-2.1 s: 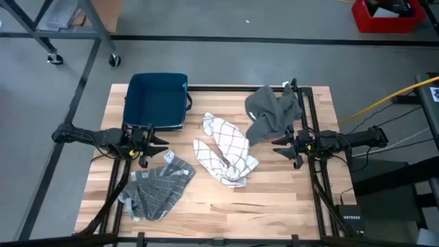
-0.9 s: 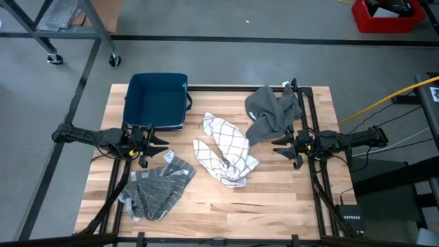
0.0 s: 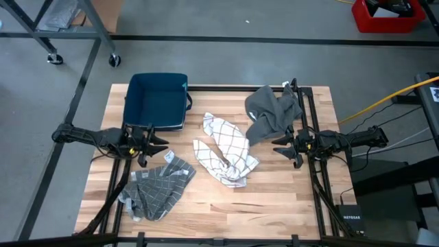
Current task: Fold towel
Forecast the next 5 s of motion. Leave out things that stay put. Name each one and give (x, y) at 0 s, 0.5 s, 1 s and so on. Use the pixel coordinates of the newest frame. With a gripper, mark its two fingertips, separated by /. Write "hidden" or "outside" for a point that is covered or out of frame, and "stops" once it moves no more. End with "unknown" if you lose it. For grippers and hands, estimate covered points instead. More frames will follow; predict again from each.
robot's left gripper: (169, 144)/(168, 147) (161, 136)/(159, 139) (163, 125)/(161, 128) (165, 117)/(164, 121) (182, 130)/(182, 134) (170, 159)/(170, 162) (167, 165)/(166, 168) stops
robot's right gripper: (272, 149)/(271, 143) (273, 136)/(272, 133) (273, 143)/(272, 137) (278, 126)/(280, 119) (258, 134)/(260, 126) (240, 157)/(240, 150) (207, 173)/(207, 166) (188, 173)/(188, 166) (188, 173)/(188, 166) (185, 173)/(184, 166) (185, 172)/(184, 165)

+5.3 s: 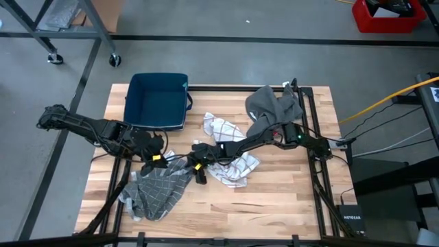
gray checked towel: (156, 189) (156, 189) (156, 189) (156, 191) (157, 188) (177, 180) (194, 172) (198, 162) (202, 153) (204, 147) (199, 152)
robot's left gripper: (167, 164)/(167, 167) (167, 164)/(167, 167) (167, 164)/(167, 167) (167, 164)/(167, 167) (168, 164)/(167, 167) (176, 159)/(175, 163) (183, 144)/(183, 148) (183, 143)/(183, 147) (180, 152)/(178, 156) (189, 166)/(187, 171) (183, 127)/(183, 132)
robot's right gripper: (185, 173)/(184, 167) (183, 173)/(183, 167) (183, 178)/(183, 172) (183, 178)/(183, 178) (190, 172)/(190, 172) (213, 148)/(213, 148) (222, 125)/(222, 125) (224, 95)/(224, 95) (225, 75)/(225, 75) (218, 85)/(218, 85) (210, 111)/(210, 111)

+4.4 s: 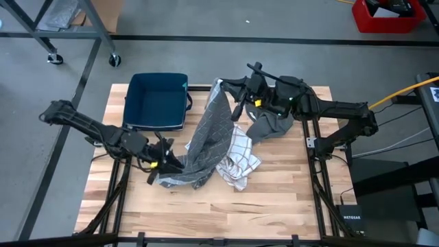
gray checked towel: (205, 145) (200, 151) (196, 157) (196, 152) (211, 133) (226, 125) (225, 132) (223, 133) (220, 122) (198, 117) (172, 106)
robot's left gripper: (185, 168)/(183, 172) (181, 132)/(181, 137) (193, 127)/(192, 132) (191, 127)/(191, 135) (193, 148)/(191, 156) (186, 137)/(185, 146) (196, 146)/(195, 154) (199, 139)/(200, 145) (185, 121)/(185, 121) (145, 91)/(145, 91) (113, 65)/(113, 65)
robot's right gripper: (219, 81)/(219, 81) (213, 109)/(213, 109) (200, 119)/(200, 119) (198, 107)/(198, 106) (225, 56)/(225, 56) (238, 58)/(238, 58) (233, 61)/(233, 61) (229, 63)/(229, 63) (248, 50)/(248, 49) (236, 59)/(236, 59) (226, 60)/(226, 60)

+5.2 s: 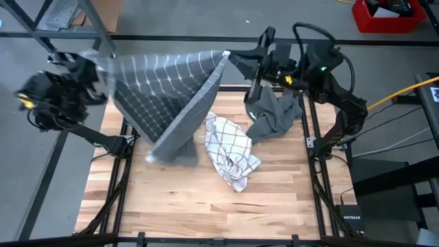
gray checked towel: (163, 98) (165, 81) (166, 77) (166, 82) (173, 108) (172, 111) (169, 119) (170, 126) (177, 141) (181, 156) (185, 172)
robot's left gripper: (93, 50)/(93, 50) (65, 29)/(65, 29) (61, 25)/(61, 25) (57, 22)/(57, 22) (98, 66)/(98, 66) (68, 69)/(68, 69) (35, 58)/(35, 58) (47, 61)/(47, 61) (73, 89)/(73, 89) (72, 110)/(72, 110) (71, 118)/(71, 118)
robot's right gripper: (225, 51)/(225, 50) (235, 25)/(236, 25) (241, 18)/(241, 18) (243, 8)/(243, 8) (225, 63)/(225, 63) (240, 74)/(239, 74) (253, 78)/(253, 77) (255, 82)/(254, 82) (267, 147)/(266, 147) (271, 158)/(271, 157) (266, 159)/(266, 158)

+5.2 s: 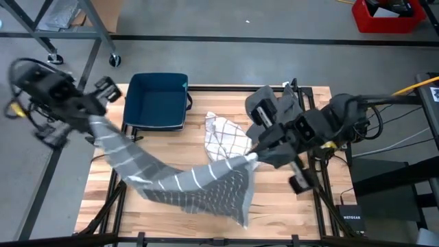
gray checked towel: (187, 178) (187, 164) (188, 149) (193, 145) (199, 154) (204, 160) (209, 167) (194, 172) (184, 181) (185, 186) (190, 189)
robot's left gripper: (110, 121)/(110, 121) (143, 86)/(143, 86) (134, 68)/(134, 68) (141, 83)/(141, 83) (145, 112)/(145, 112) (133, 109)/(133, 109) (144, 129)/(144, 129) (133, 147)/(133, 147) (115, 160)/(115, 160) (120, 158)/(120, 158) (136, 155)/(136, 155)
robot's right gripper: (246, 154)/(246, 154) (232, 111)/(232, 110) (230, 91)/(230, 91) (232, 100)/(232, 100) (235, 127)/(235, 127) (259, 99)/(259, 99) (245, 137)/(245, 137) (223, 188)/(223, 188) (200, 222)/(200, 222) (189, 235)/(189, 235) (191, 240)/(191, 240)

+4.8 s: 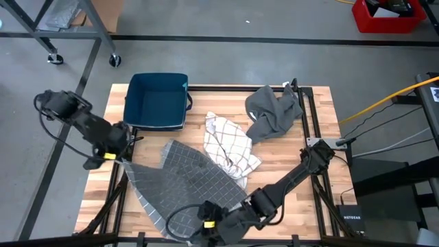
gray checked towel: (187, 189) (194, 187) (198, 185) (201, 184) (202, 185) stops
robot's left gripper: (126, 161)/(126, 161) (148, 150)/(148, 150) (163, 145)/(163, 145) (171, 135)/(171, 135) (177, 131)/(177, 131) (177, 125)/(178, 130) (178, 133)/(179, 139) (175, 139)/(175, 143) (170, 146)/(170, 150) (183, 149)/(182, 153) (198, 136)/(199, 140)
robot's right gripper: (189, 240)/(189, 240) (196, 238)/(197, 238) (212, 226)/(212, 226) (226, 215)/(226, 215) (234, 210)/(234, 210) (245, 212)/(246, 211) (244, 209)/(251, 205) (247, 206)/(252, 203) (252, 230)/(256, 227) (236, 224)/(241, 221) (229, 234)/(234, 234)

